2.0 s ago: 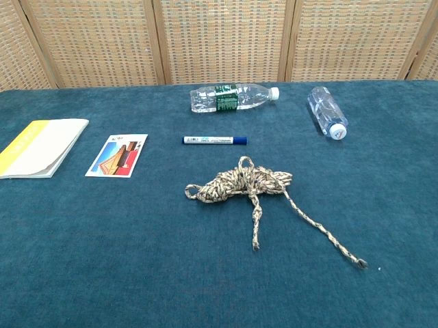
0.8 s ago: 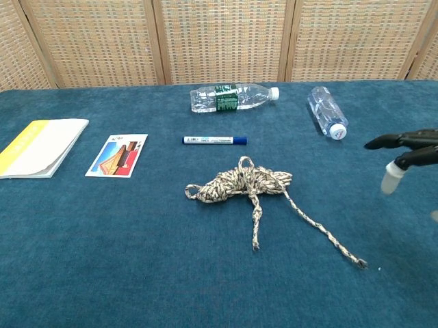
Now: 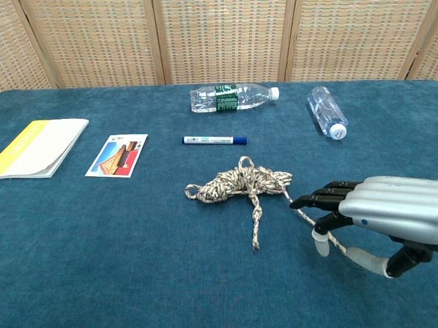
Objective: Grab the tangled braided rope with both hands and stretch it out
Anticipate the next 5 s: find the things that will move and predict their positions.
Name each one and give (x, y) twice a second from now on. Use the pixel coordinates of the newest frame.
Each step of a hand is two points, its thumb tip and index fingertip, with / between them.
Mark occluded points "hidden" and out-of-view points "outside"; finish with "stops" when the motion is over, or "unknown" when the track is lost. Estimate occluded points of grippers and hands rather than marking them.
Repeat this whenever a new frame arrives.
left robot hand: outside outside outside outside outside outside outside outside outside (48, 152)/(88, 120) (142, 154)/(171, 142)
right robot hand: (348, 251)/(324, 254) (350, 256)/(332, 259) (368, 241)/(350, 240) (371, 236)/(346, 214) (364, 234)/(345, 208) (357, 231)/(346, 212) (355, 229)/(348, 216) (356, 228)/(352, 217) (356, 221)/(353, 215) (356, 215)/(354, 209) (358, 214)/(356, 207)

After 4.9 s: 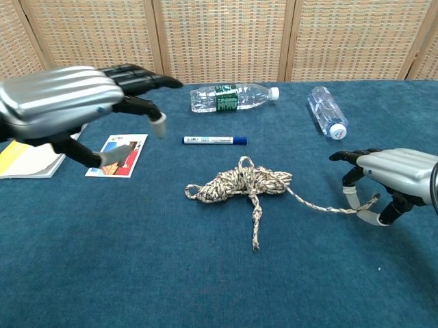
left robot hand: (129, 149)/(161, 136) (220, 183)/(238, 183) (231, 211)/(250, 203) (237, 229)/(254, 220) (241, 240)/(256, 233) (247, 237)/(262, 229) (251, 237)/(263, 230) (251, 235)/(261, 230) (255, 230)/(260, 230) (252, 225)/(256, 225) (235, 206)/(238, 206)

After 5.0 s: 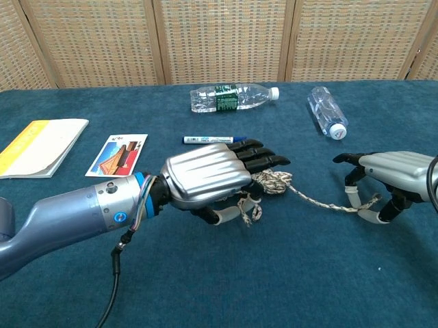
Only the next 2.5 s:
braided rope bundle: (248, 187) (237, 181) (234, 179) stops
left robot hand: (240, 210)/(244, 210) (155, 159)/(159, 157) (80, 138)/(84, 135) (63, 143)/(71, 124) (34, 150)/(58, 69) outside
right robot hand: (359, 213)/(357, 206) (389, 184)/(387, 178) (437, 168)/(437, 162) (437, 169)/(434, 149) (437, 161)/(417, 85) outside

